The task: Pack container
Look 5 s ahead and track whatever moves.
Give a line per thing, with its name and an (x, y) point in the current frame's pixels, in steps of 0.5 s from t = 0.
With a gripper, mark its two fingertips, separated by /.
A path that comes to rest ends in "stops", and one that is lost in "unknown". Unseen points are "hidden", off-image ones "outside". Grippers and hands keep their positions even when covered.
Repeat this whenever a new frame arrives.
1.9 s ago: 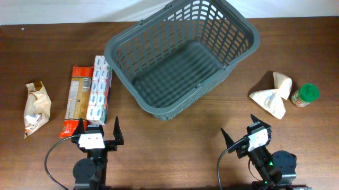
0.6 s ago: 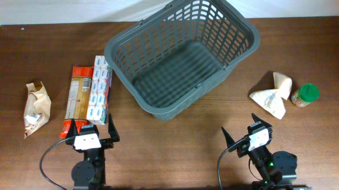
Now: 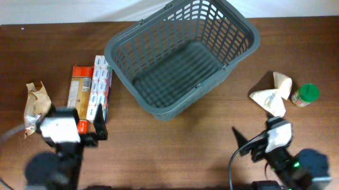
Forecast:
grey plastic basket: (182, 58) (182, 58) (182, 58) (182, 58) (182, 58) (185, 55) (192, 51) (197, 51) (197, 51) (197, 51) (179, 51)
robot's left gripper: (59, 104)/(97, 103) (72, 69)/(110, 75) (124, 85)/(124, 85) (173, 118)/(173, 118) (183, 117)/(183, 117) (175, 117)/(175, 117) (162, 105)/(162, 105) (151, 105)/(151, 105) (93, 92)/(93, 92) (78, 94)/(78, 94) (79, 94)/(79, 94)
robot's right gripper: (237, 126)/(266, 114) (249, 75)/(281, 61) (246, 46)/(255, 45) (238, 46)/(238, 46) (239, 42)/(239, 42) (236, 50)/(236, 50) (238, 67)/(238, 67) (248, 37)/(249, 37) (289, 29)/(289, 29) (269, 36)/(269, 36) (245, 33)/(245, 33)

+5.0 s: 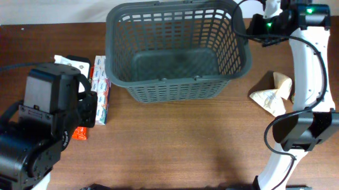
tissue multipack: (100, 90) (100, 90) (100, 90) (100, 90) (98, 90) (94, 86) (81, 57) (74, 13) (150, 33) (166, 52) (166, 56)
robot's left gripper: (79, 94)/(79, 94) (52, 97)/(57, 97) (47, 88)/(71, 85) (73, 84)/(98, 83) (89, 93)/(111, 94) (94, 96)/(95, 96) (80, 60)/(81, 60) outside/(78, 0) (159, 26)/(159, 27) (159, 40)/(162, 62) (81, 12)/(117, 34)
robot's right gripper: (245, 33)/(245, 33) (267, 39)/(267, 39) (331, 33)/outside stops

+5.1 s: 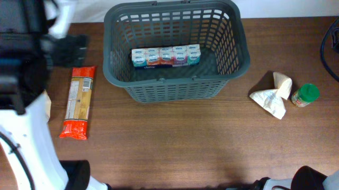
orange spaghetti packet: (78, 102) (78, 102) (78, 102) (77, 100) (71, 63) (78, 25) (154, 21) (173, 57) (170, 71) stops
robot's left gripper: (41, 29)/(84, 41) (37, 98)/(65, 89) (66, 104)/(89, 101) (78, 105)/(79, 105) (74, 75)/(75, 75) (73, 12)/(74, 13) (161, 19)/(161, 20) (166, 65)/(166, 66) (143, 37)/(160, 60) (24, 42)/(64, 46) (23, 103)/(50, 95)

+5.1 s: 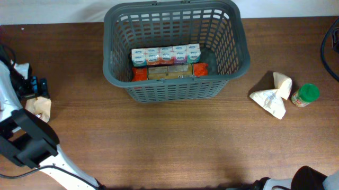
tan paper snack bag: (37, 109) (37, 109) (38, 107) (27, 50) (112, 16) (184, 31) (204, 57) (198, 69) stops
robot's left gripper: (23, 106)/(49, 98) (29, 120)/(50, 111) (41, 118)/(42, 118) (25, 76)/(25, 76) outside (184, 27)/(184, 27) (188, 41)/(198, 64) (137, 9)/(164, 32) (35, 56)/(68, 50) (40, 61)/(70, 54) (40, 61)/(70, 54)
robot's right gripper: (333, 33)/outside (333, 33)/outside (333, 33)/outside (333, 33)/outside (333, 33)/outside (333, 33)/outside (333, 33)/outside (333, 33)/outside (333, 33)/outside (332, 35)/outside (303, 69)/(325, 84)

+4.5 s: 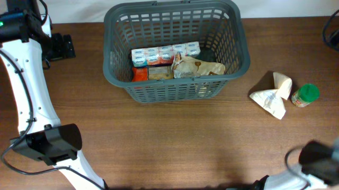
cream plastic pouch: (272, 96) (272, 96) (272, 96) (272, 96) (272, 96) (272, 96) (272, 96) (272, 96) (272, 96) (269, 96) (272, 81)
robot's right gripper: (326, 39)/outside (304, 71)/(325, 86) (298, 83)/(318, 98) (291, 92)/(307, 104) (301, 76)/(312, 86) (223, 4)/(240, 2) (150, 63)/(163, 57) (181, 46)/(201, 40) (316, 52)/(338, 68) (263, 87)/(281, 99) (265, 91)/(265, 91)

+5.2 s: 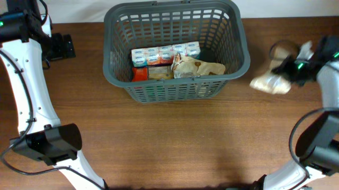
cream plastic pouch: (274, 72) (205, 48) (170, 53) (165, 67) stops
robot's right gripper: (277, 65)/(277, 65) (211, 16)/(212, 16) (154, 66)/(163, 61) (217, 12)/(246, 4) (306, 50)/outside (278, 100)/(318, 97) (261, 60)/(298, 56) (257, 99)/(288, 99) (244, 113)/(272, 111) (238, 117)/(264, 113) (238, 117)/(264, 113)

